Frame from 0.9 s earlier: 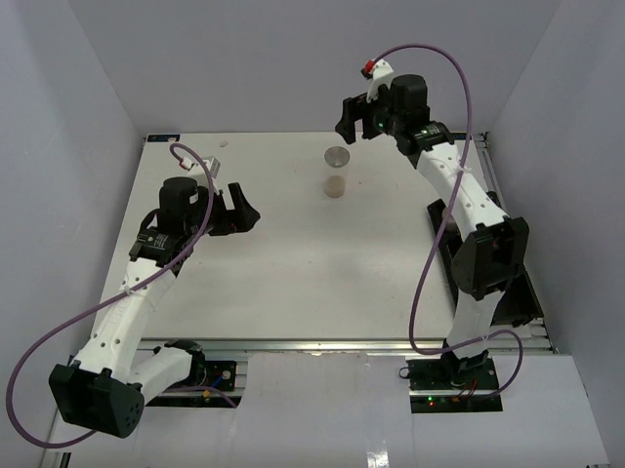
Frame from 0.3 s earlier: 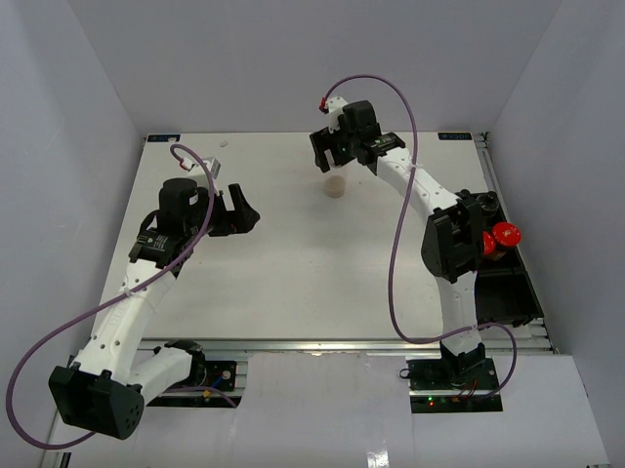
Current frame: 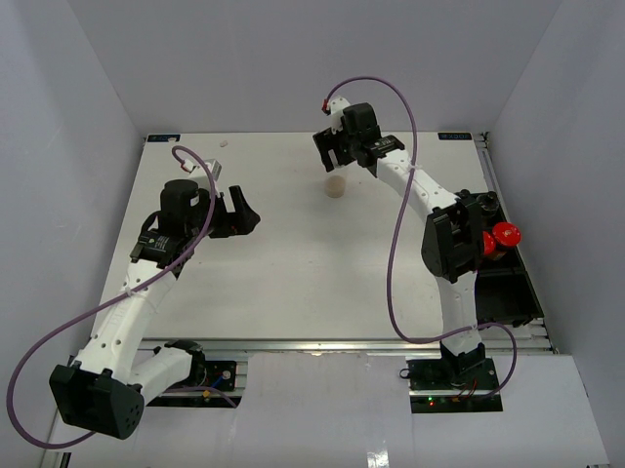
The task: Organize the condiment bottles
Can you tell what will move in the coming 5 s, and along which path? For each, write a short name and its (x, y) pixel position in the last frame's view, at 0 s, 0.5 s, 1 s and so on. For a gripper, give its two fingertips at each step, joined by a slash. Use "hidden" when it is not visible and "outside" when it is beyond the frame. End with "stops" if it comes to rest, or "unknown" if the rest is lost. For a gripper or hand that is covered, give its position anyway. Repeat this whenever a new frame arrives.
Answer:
clear jar with silver lid: (336, 173) (336, 173) (336, 173) (350, 176) (398, 199) (455, 238) (496, 263) hidden hidden hidden hidden
robot's left gripper: (229, 218)/(258, 217) (230, 218)/(259, 217) (230, 218)/(259, 217) (231, 219)/(260, 217) (236, 218)/(263, 215) (240, 222)/(267, 219) (240, 228)/(267, 224) stops
robot's right gripper: (323, 161)/(347, 147) (325, 162)/(348, 148) (324, 165)/(344, 153) (334, 168)/(356, 158) (379, 181)/(407, 175) (450, 224)/(482, 229) (492, 242)/(524, 256) (507, 256)/(536, 274) (506, 261)/(534, 281) (503, 266)/(529, 286) (505, 269)/(530, 290)

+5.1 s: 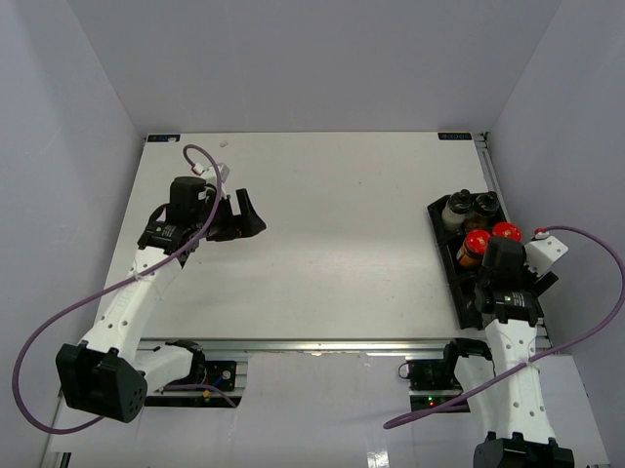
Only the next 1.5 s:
robot's left gripper: (237, 228)/(264, 225) (234, 228)/(262, 226) (232, 212)/(261, 210) (239, 197)/(267, 194)
robot's right gripper: (506, 269)/(530, 290) (508, 265)/(535, 291) (501, 210)/(536, 233) (404, 174)/(438, 175)

